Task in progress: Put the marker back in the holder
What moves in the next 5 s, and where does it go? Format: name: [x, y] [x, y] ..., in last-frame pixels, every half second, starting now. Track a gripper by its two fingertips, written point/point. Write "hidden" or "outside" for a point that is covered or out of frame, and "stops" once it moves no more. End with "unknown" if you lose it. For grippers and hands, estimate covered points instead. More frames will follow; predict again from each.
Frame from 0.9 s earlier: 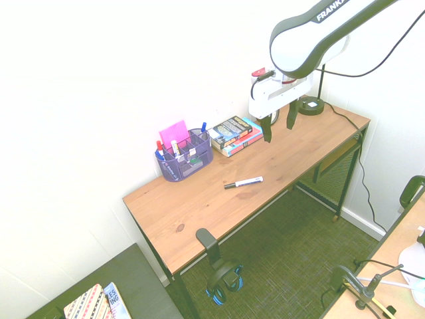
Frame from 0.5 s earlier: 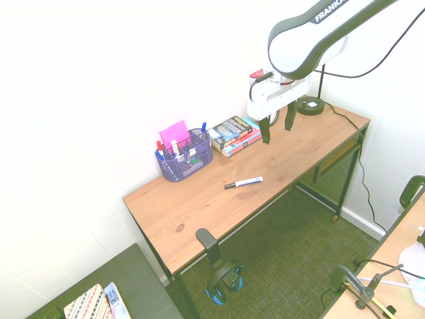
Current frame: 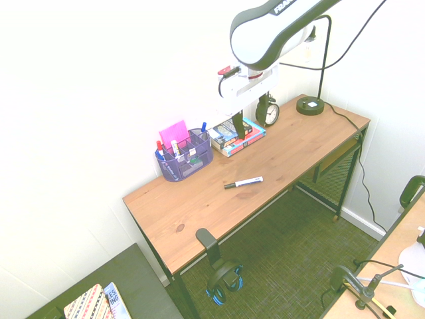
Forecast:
white marker with black cap: [244, 183] [244, 183] [244, 183] [244, 183] [244, 183] [244, 183] [244, 183] [243, 180] [245, 177] [238, 167] [221, 147]
robot gripper: [242, 139]/[262, 124] [238, 154]/[254, 138] [246, 165]/[258, 148] [248, 180]/[257, 161] [248, 188]/[255, 169] [246, 190]/[253, 172] [247, 187]/[253, 173] [248, 184]/[252, 176] [249, 181]/[252, 176] [241, 170]/[244, 166] [222, 150]/[226, 146]

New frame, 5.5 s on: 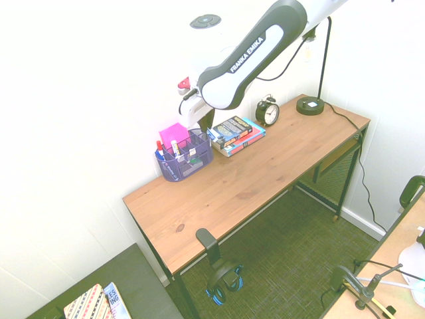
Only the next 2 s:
white marker with black cap: [205, 130] [199, 122] [198, 119] [202, 124] [199, 131]
robot gripper: [205, 132]/[209, 128] [198, 125]/[202, 122] [197, 121]/[201, 118] [200, 126]/[204, 123] [197, 132]/[202, 129]

